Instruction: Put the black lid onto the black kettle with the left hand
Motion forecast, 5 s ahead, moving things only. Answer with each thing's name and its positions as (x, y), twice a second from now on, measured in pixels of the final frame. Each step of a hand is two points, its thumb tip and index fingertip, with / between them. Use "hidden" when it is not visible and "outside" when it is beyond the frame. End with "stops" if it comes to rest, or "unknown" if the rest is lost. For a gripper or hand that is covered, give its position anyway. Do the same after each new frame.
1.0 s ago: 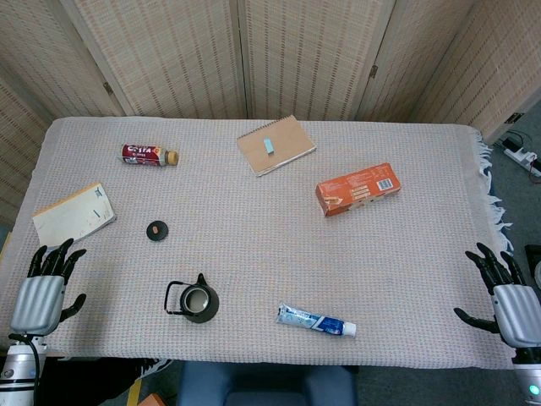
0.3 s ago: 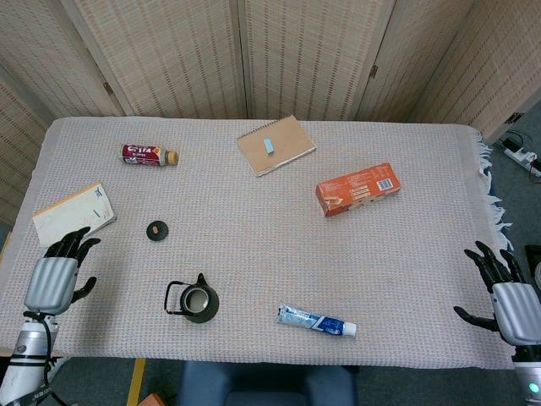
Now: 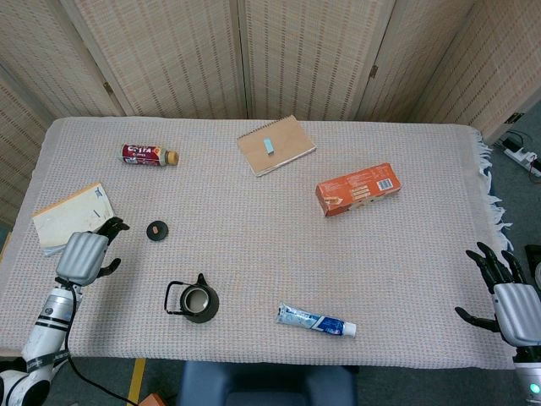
black round lid: (157, 231) (157, 231) (157, 231) (157, 231) (157, 230) (161, 233) (183, 254) (197, 275) (197, 289) (195, 297) (195, 299)
left robot hand: (118, 261)/(128, 228) (144, 250)/(158, 215) (151, 248)/(165, 217) (155, 245)/(167, 219) (156, 242)/(166, 220) (159, 243)/(169, 224) (178, 263)/(194, 245) (192, 284)/(210, 268) (192, 298)/(210, 282) (193, 305)/(211, 288) (194, 308)/(215, 289)

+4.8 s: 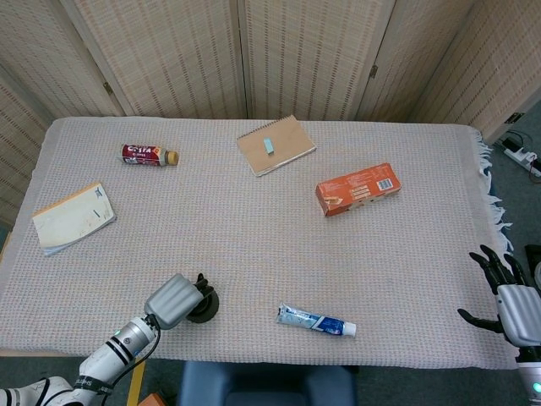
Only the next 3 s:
left robot hand: (194, 306)/(213, 289) (195, 310)/(217, 288) (197, 312)/(220, 288) (201, 316)/(219, 299) (200, 316)/(216, 298) (134, 273)/(146, 235) (66, 278)/(64, 239)
right robot hand: (458, 310)/(470, 253) (460, 310)/(472, 253) (461, 310)/(473, 253) (460, 310)/(472, 253) (461, 310)/(473, 253) (465, 306)/(478, 250) (468, 299)/(484, 243)

